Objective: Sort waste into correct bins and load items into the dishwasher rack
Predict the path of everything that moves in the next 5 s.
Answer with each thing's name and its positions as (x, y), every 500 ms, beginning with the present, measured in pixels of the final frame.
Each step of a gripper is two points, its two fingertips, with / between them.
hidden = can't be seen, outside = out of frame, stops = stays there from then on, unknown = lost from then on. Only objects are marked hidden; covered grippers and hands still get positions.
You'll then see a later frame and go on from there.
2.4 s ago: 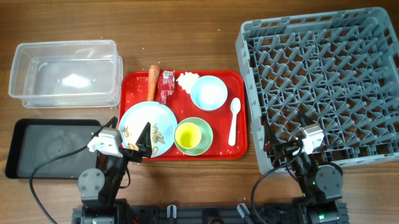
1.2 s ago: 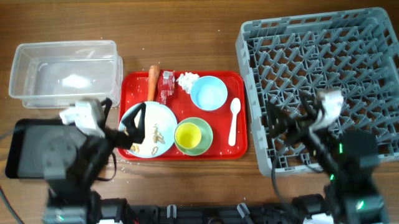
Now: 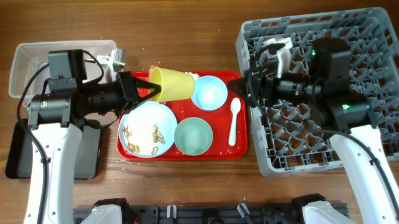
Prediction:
yellow cup: (172, 85) (179, 87) (184, 91) (251, 85) (274, 91) hidden (272, 98) stops
light blue bowl: (209, 93) (209, 93) (209, 93) (209, 93) (209, 93) (212, 92) (288, 62) (313, 58) (297, 69) stops
green bowl: (193, 136) (193, 136) (193, 136) (193, 136) (193, 136) (193, 136) (193, 136) (193, 136) (193, 136) (219, 98) (323, 64)
robot's left gripper: (160, 87)/(160, 87) (173, 93)/(173, 93) (177, 95)/(177, 95) (165, 97)/(179, 88) (155, 98)/(174, 88) (71, 121)/(98, 97) (70, 122)/(97, 97) (71, 125)/(99, 100) (72, 126)/(99, 101) (73, 129)/(100, 104) (73, 129)/(100, 104)
robot's right gripper: (228, 86)/(243, 75) (190, 99)/(193, 75) (193, 104)/(190, 82) (228, 79)/(242, 72) (261, 101)/(290, 108) (223, 103)/(227, 103) (338, 42)/(339, 42) (321, 57)/(323, 57) (231, 90)/(250, 84) (222, 134)/(222, 134) (389, 51)/(389, 51)

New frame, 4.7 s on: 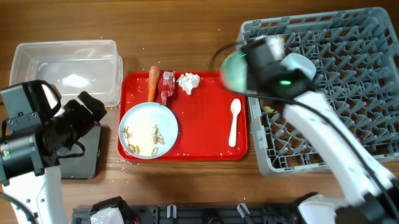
green bowl: (237, 72) (380, 59) (375, 55) (365, 53) (328, 66) stops
white plastic spoon: (234, 123) (234, 123) (234, 123) (234, 123) (234, 123) (234, 123) hidden (257, 67) stops
robot's left gripper: (73, 129)/(100, 104) (73, 129)/(100, 104) (73, 130)/(101, 105) (74, 131)/(101, 106) (74, 131)/(101, 106) (75, 133)/(102, 108) (74, 133)/(102, 108) (76, 130)/(103, 105) (76, 130)/(103, 105) (76, 129)/(103, 105) (127, 90)/(153, 78)
robot's right gripper: (269, 70)/(270, 70) (387, 64)/(388, 64) (354, 58)/(355, 58) (368, 50)/(368, 50) (264, 44)/(287, 38) (226, 131)/(241, 130) (255, 70)/(257, 70) (247, 54)/(279, 44) (270, 94)/(310, 77) (259, 126)/(292, 112) (259, 126)/(291, 112)

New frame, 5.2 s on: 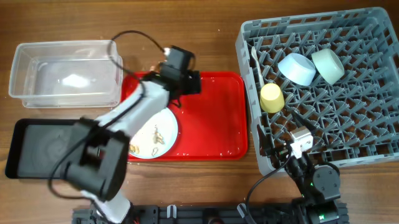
crumpled white napkin: hidden hidden hidden hidden (176, 68) (101, 87) (81, 92) stops
red wrapper: hidden (166, 87) hidden hidden (157, 42) (118, 74) (107, 83) stops
robot's left gripper: (172, 82)/(195, 80) (156, 76)/(156, 76) (123, 66)/(146, 57) (159, 88)/(176, 87) (148, 59)/(148, 59) (76, 88)/(101, 71) (80, 70)/(88, 64) (82, 64)/(83, 64) (78, 69)/(78, 69) (72, 72)/(73, 71) (73, 66)/(74, 65)

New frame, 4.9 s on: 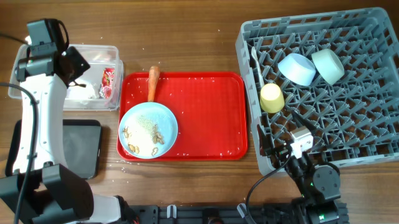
carrot: (153, 85) (130, 92) (107, 99) (87, 112) (77, 148) (71, 170) stops
light blue plate: (148, 131) (148, 131) (148, 131) (148, 131) (148, 131) (148, 127) (121, 126) (79, 134) (67, 132) (86, 112) (136, 90)
rice and peanut scraps: (143, 137) (143, 137) (143, 137) (143, 137) (143, 137) (143, 135) (118, 137) (80, 150) (77, 153) stops
robot's left gripper: (70, 68)/(70, 68) (141, 70)/(167, 69) (155, 80)/(159, 80) (73, 121)/(76, 117) (109, 124)/(124, 110) (175, 122)/(175, 122) (153, 115)/(153, 115) (97, 113)/(97, 112) (75, 118)/(75, 118) (66, 119)/(66, 119) (193, 53)/(193, 53)

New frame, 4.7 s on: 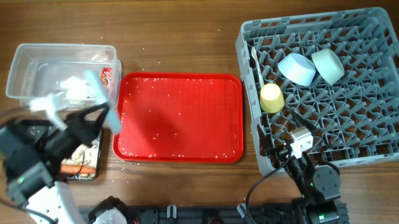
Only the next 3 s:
light blue plate: (102, 101) (158, 83) (214, 65) (248, 55) stops
robot's left gripper: (105, 104)/(105, 104) (243, 46)/(243, 46) (227, 51)/(243, 45) (115, 121)/(145, 107) (93, 131)/(126, 120) (106, 125)/(138, 124) (108, 123)/(140, 123)

